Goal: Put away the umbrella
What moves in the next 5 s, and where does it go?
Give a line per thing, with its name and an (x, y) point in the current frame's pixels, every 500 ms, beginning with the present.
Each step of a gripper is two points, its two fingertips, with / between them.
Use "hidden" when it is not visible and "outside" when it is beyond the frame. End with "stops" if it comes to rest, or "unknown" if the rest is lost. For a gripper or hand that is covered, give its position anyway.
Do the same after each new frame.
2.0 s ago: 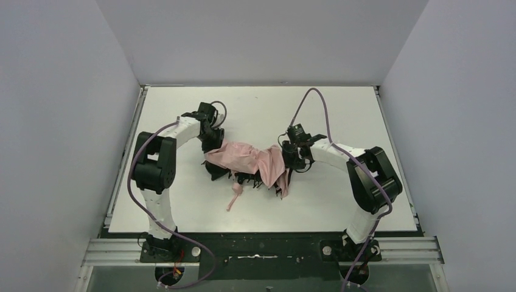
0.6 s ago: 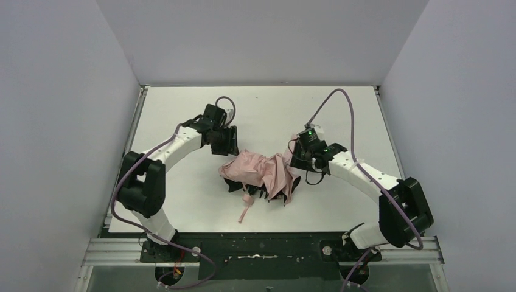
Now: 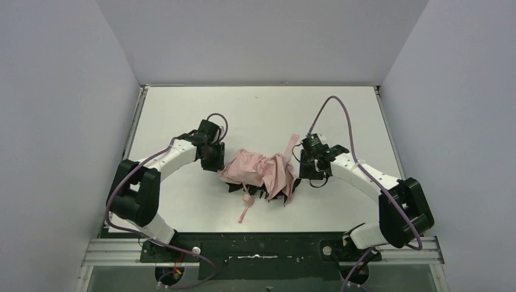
pink and black folding umbrella: (261, 174) (261, 174) (264, 165) (270, 168) (276, 171) (279, 173) (284, 172) (278, 169) (272, 164) (268, 160) (268, 160)
robot's left gripper: (218, 170)/(224, 170) (237, 178)/(242, 179) (255, 172)/(259, 174) (257, 163)/(262, 167) (245, 145)/(254, 150) (230, 176)/(237, 178) (249, 188)/(253, 189) (251, 178)/(256, 179) (244, 153)/(250, 154) (225, 166)/(235, 167) (241, 182)/(251, 183)
robot's right gripper: (301, 177)/(309, 178) (282, 186)/(289, 186) (267, 180)/(273, 181) (264, 179)/(270, 182) (290, 180)/(300, 181) (318, 153)/(327, 155) (303, 158)/(311, 160) (294, 164)/(301, 166) (285, 160)/(293, 163) (300, 158)/(317, 161) (278, 182)/(296, 180)

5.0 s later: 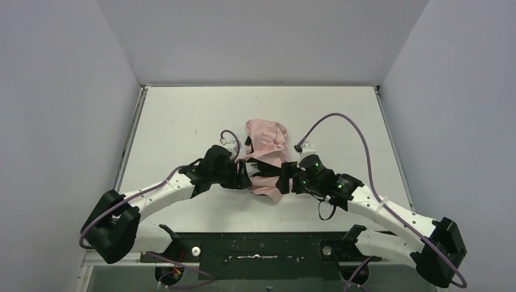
robot's right gripper: (277, 184)/(295, 181) (292, 178)/(307, 177) (293, 183)/(307, 179) (289, 179)/(302, 175) (283, 175)/(295, 169) (285, 170)/(287, 169) (285, 166)/(287, 165) (298, 160)/(306, 159) (290, 160)/(298, 162) (285, 159)/(291, 164) (286, 166)/(288, 171)

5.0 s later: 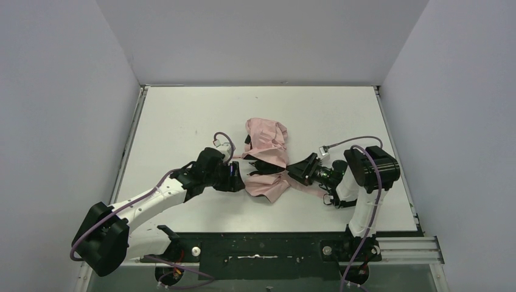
robot's left gripper: (234, 184)/(244, 185) (234, 184)/(244, 186) (235, 184)/(245, 186) (236, 184)/(246, 185) (236, 184)/(246, 186) (236, 185)/(245, 187) (236, 186)/(245, 187) (236, 186)/(246, 187) (237, 177)/(250, 180) (251, 174)/(263, 177) (258, 178)/(262, 179)
robot's right gripper: (286, 167)/(288, 172) (282, 177)/(284, 180) (283, 172)/(285, 172) (284, 185)/(287, 185) (281, 186)/(289, 185) (281, 184)/(292, 182) (278, 191)/(285, 190) (281, 191)/(282, 191) (269, 187)/(270, 187) (255, 172)/(256, 172) (255, 170)/(256, 170)

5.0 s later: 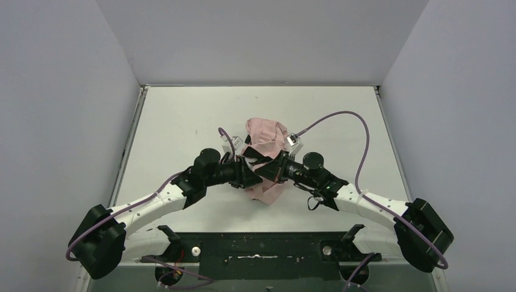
robot's left gripper: (259, 178)/(262, 179) (259, 178)/(259, 178) (256, 175)/(257, 176) (256, 201)/(257, 202) (262, 218)/(262, 219) (265, 241)/(266, 242) (257, 230)/(263, 240) (234, 187)/(243, 190) (239, 195)/(240, 195) (227, 152)/(232, 153) (231, 127)/(245, 138)
robot's right gripper: (255, 170)/(256, 170) (263, 169)/(271, 168) (285, 167)/(293, 167) (277, 169)/(282, 170) (273, 171)/(278, 173) (275, 170)/(280, 171) (281, 170)/(288, 172) (288, 168)/(304, 167) (272, 134)/(288, 127) (268, 181)/(281, 176) (274, 192)/(286, 190)

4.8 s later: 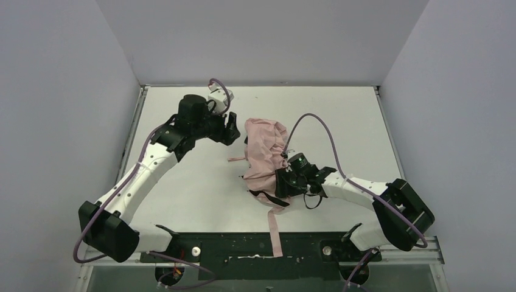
robot's left gripper: (226, 126)/(239, 133) (238, 119)/(250, 137) (242, 123)/(254, 139) (252, 158)/(260, 167) (265, 189)/(266, 190) (266, 205)/(267, 206) (262, 199)/(263, 200) (261, 186)/(262, 187) (260, 178)/(261, 179) stops
robot's right gripper: (276, 194)/(287, 191) (270, 185)/(287, 179) (278, 156)/(294, 141) (276, 144)/(280, 124) (270, 100)/(274, 96) (267, 114)/(269, 113) (268, 128)/(270, 127) (269, 144)/(270, 143) (270, 164)/(271, 163) (275, 148)/(287, 142) (292, 126)/(310, 117)

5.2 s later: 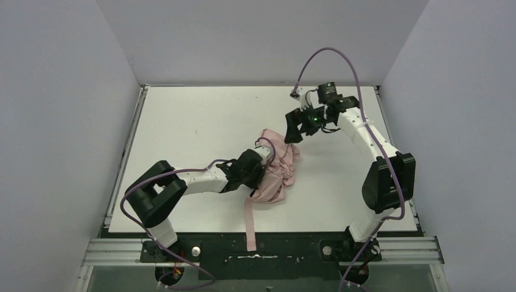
pink and black folding umbrella: (273, 167) (272, 168) (270, 169) (267, 176) (265, 177) (268, 172) (268, 169) (268, 169) (268, 169) (268, 170) (270, 173)
robot's left gripper: (259, 180)/(260, 181) (259, 180)/(259, 181) (257, 181)/(258, 181) (252, 167)/(255, 168) (206, 145)/(230, 153) (210, 142)/(231, 154) (231, 148)/(245, 163) (245, 150)/(254, 165) (254, 157)/(260, 174) (257, 166)/(259, 176) (259, 171)/(260, 176)
robot's right gripper: (285, 142)/(300, 132) (275, 169)/(288, 158) (275, 176)/(285, 166) (278, 176)/(283, 172) (274, 171)/(277, 165) (273, 170)/(273, 163) (274, 168)/(274, 162) (274, 168)/(274, 162) (273, 168)/(274, 163) (272, 168)/(273, 161) (275, 169)/(278, 151)

